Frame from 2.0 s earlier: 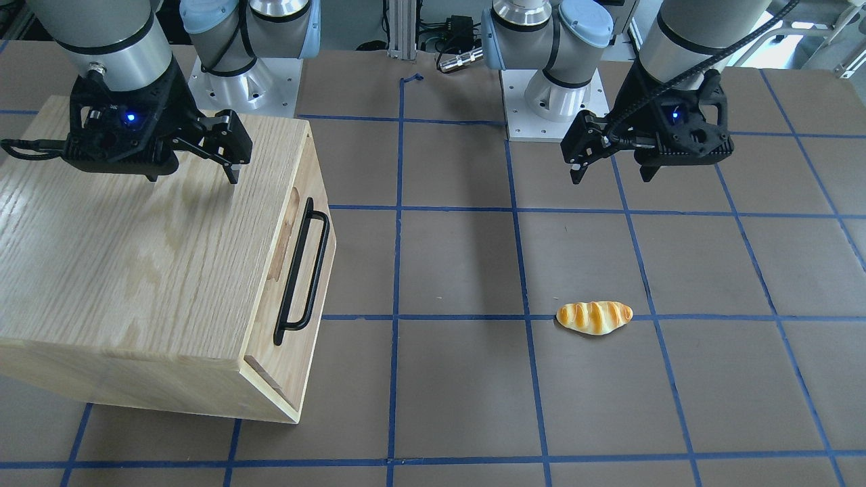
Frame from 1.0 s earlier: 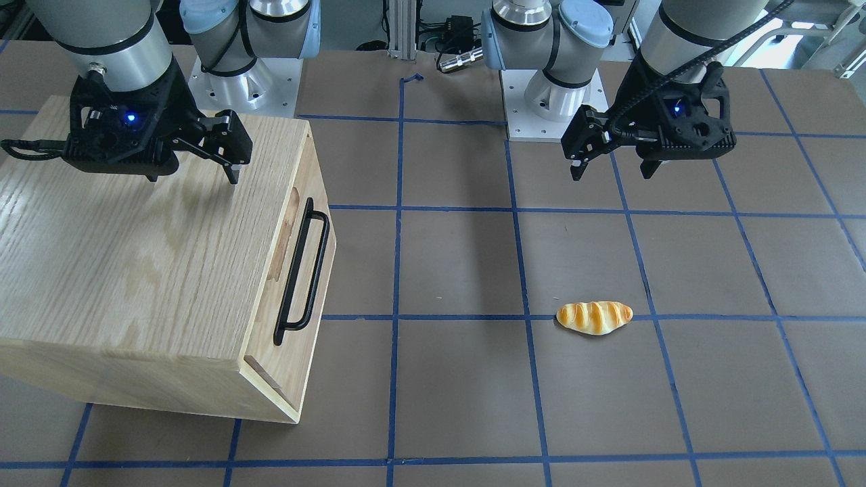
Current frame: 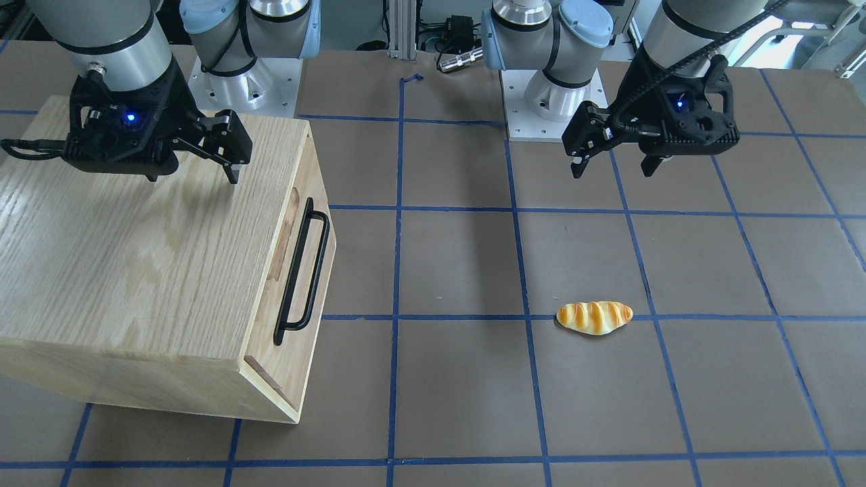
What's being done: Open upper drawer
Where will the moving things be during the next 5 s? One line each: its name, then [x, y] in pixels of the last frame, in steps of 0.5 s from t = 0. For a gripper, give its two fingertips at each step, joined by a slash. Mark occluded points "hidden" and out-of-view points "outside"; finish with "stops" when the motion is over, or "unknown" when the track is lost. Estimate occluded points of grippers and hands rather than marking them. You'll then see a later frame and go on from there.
robot's left gripper: [642, 172]/[578, 173] [633, 188]/[570, 191] [573, 207]/[510, 210] [511, 229]/[449, 230] [452, 240]/[390, 239] [422, 245]/[361, 243] [400, 249]/[338, 244] [385, 255]/[323, 246] [375, 255]/[314, 243] stops

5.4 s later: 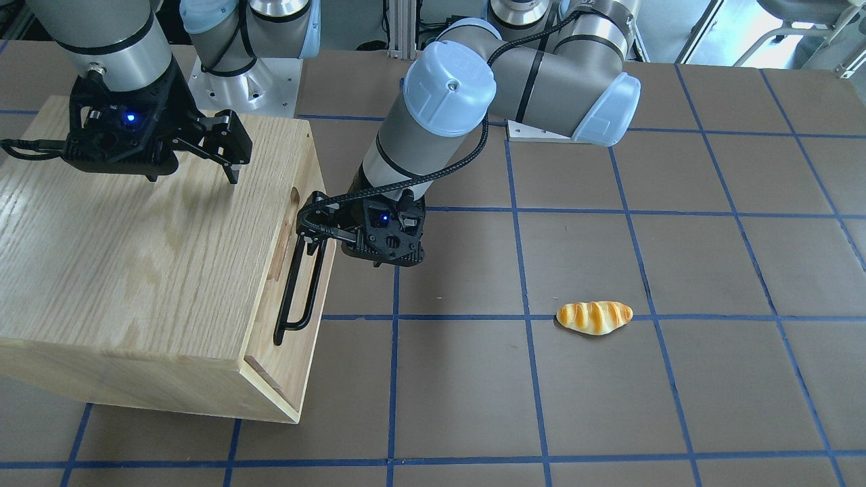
wooden drawer with black handle: [216, 268] [216, 268] [216, 268] [218, 268] [222, 268] [226, 268] [231, 268] [236, 268] [240, 268] [248, 268] [257, 269]
robot's left gripper: [374, 260]/[314, 249] [374, 261]/[314, 251] [374, 264]/[315, 254] [377, 265]/[317, 255] [385, 268]/[325, 259] [392, 271]/[332, 263] [398, 271]/[337, 263] [400, 273]/[339, 265] [404, 275]/[343, 268] [409, 278]/[348, 271] [415, 281]/[354, 275]

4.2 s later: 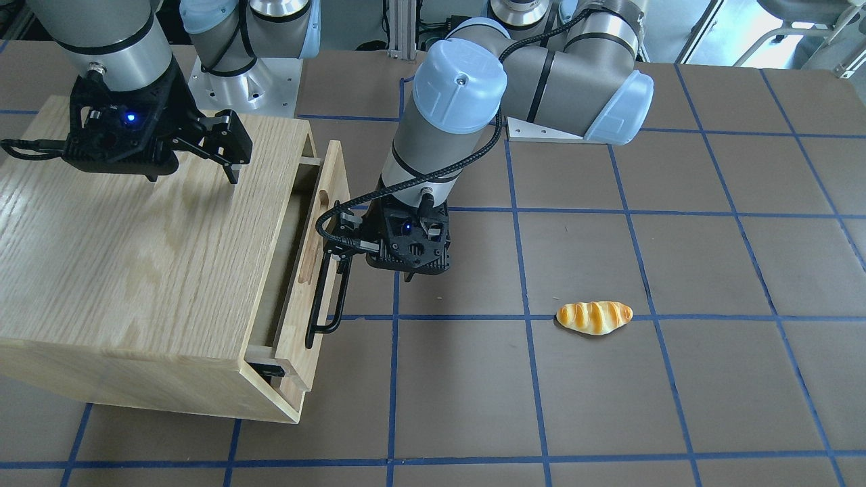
wooden drawer with black handle: [242, 268] [252, 268] [261, 269] [271, 269] [284, 270] [297, 270] [310, 271] [321, 271] [332, 271] [341, 272] [343, 272]
robot's left gripper: [405, 275]/[344, 269] [412, 279]/[351, 273] [424, 283]/[362, 278] [433, 286]/[372, 281] [446, 291]/[385, 286] [461, 296]/[399, 292] [470, 300]/[409, 296] [482, 301]/[420, 298] [493, 304]/[431, 301] [502, 307]/[440, 305] [509, 289]/[447, 287]

